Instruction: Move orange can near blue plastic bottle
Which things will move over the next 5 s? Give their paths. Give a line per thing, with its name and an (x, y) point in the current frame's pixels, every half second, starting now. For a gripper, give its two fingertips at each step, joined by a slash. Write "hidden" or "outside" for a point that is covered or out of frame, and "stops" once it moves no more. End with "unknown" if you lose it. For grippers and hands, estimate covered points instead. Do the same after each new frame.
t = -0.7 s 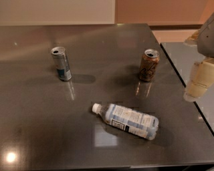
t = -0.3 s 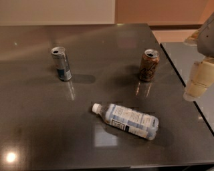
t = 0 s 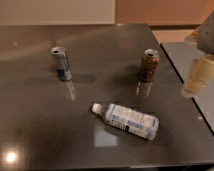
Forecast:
orange soda can: (149, 65) (149, 65) (149, 65) (149, 65) (149, 65) (149, 65) (149, 65) (149, 66) (148, 69) (146, 74) (143, 81)
robot gripper: (186, 94)/(187, 40) (175, 87)/(178, 39) (166, 82)/(171, 40) (158, 79)/(165, 42) (151, 76)/(160, 44) (147, 74)/(155, 47) (146, 70)/(152, 52) (146, 68)/(150, 55) (146, 72)/(148, 57) (145, 77)/(145, 60) (143, 85)/(141, 66)

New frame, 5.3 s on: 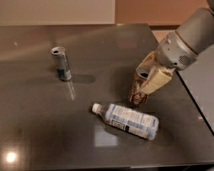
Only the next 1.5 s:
orange soda can: (140, 86) (139, 89) (138, 91) (137, 93)
robot gripper: (141, 90)/(138, 71) (140, 93)/(136, 74) (139, 97)/(134, 76) (138, 99)/(133, 78)

